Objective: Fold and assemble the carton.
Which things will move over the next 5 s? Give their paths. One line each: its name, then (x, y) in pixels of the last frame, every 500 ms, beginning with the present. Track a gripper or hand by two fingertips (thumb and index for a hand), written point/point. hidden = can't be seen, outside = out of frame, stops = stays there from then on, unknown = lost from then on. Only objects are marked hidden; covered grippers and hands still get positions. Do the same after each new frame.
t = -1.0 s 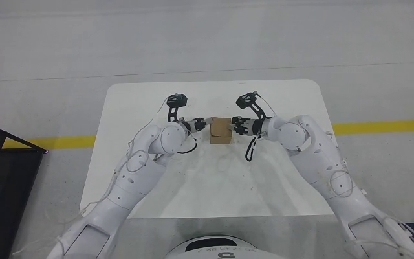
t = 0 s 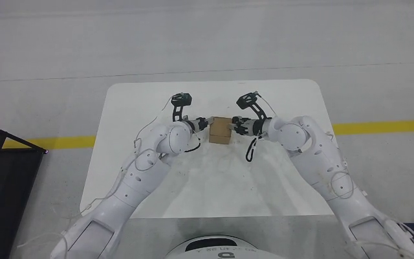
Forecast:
small brown cardboard box: (221, 130) (221, 130) (222, 130) (222, 130) (221, 130) (221, 130) (221, 129) (221, 129) (220, 130) (214, 130) (209, 131)
hand on the left: (208, 124)/(213, 119) (196, 118)/(203, 109) (184, 111)/(192, 99) (181, 111)/(189, 97) (180, 112)/(188, 96) (179, 112)/(187, 95) (179, 113)/(186, 95) (180, 114)/(187, 96) (181, 116)/(189, 98) stops
hand on the right: (232, 120)/(228, 126) (230, 115)/(225, 122) (228, 110)/(222, 118) (227, 111)/(223, 119) (227, 114)/(223, 122) (228, 116)/(224, 124) (229, 117)/(226, 125) (227, 117)/(224, 124) (227, 116)/(224, 124) (225, 118)/(223, 125) (225, 120)/(223, 127)
robot's left gripper: (187, 121)/(214, 120) (184, 121)/(214, 118) (174, 109)/(194, 98) (175, 107)/(187, 95) (175, 107)/(186, 94) (177, 108)/(187, 95) (177, 108)/(187, 95) (177, 108)/(187, 96) (179, 111)/(191, 98) (181, 112)/(193, 99) (177, 113)/(189, 100)
robot's right gripper: (226, 126)/(232, 122) (227, 118)/(231, 116) (221, 115)/(221, 115) (213, 118)/(213, 117) (211, 117)/(212, 117) (215, 123)/(215, 123) (223, 122)/(223, 122) (221, 123)/(221, 123) (224, 118)/(224, 118) (223, 122)/(223, 122) (219, 123)/(219, 123)

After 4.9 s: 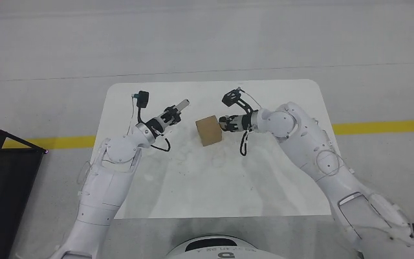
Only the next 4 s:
hand on the left: (179, 118)/(188, 101) (183, 108)/(193, 89) (201, 115)/(215, 95) (204, 118)/(218, 101) (202, 120)/(215, 101) (195, 117)/(202, 94) (185, 111)/(186, 87) stops
hand on the right: (224, 119)/(222, 126) (230, 124)/(228, 131) (228, 136)/(227, 143) (230, 137)/(229, 145) (226, 134)/(226, 140) (235, 123)/(231, 132) (245, 109)/(231, 123) (248, 107)/(231, 126) (252, 105)/(230, 128)
robot's left gripper: (177, 114)/(189, 101) (180, 104)/(194, 89) (198, 110)/(217, 94) (204, 117)/(219, 100) (204, 117)/(218, 100) (193, 111)/(199, 92) (184, 107)/(186, 87) stops
robot's right gripper: (218, 124)/(219, 124) (224, 130)/(224, 130) (224, 143)/(224, 143) (225, 146)/(225, 146) (221, 140)/(222, 140) (231, 127)/(231, 127) (230, 125)/(242, 111) (230, 129)/(247, 109) (230, 129)/(247, 109)

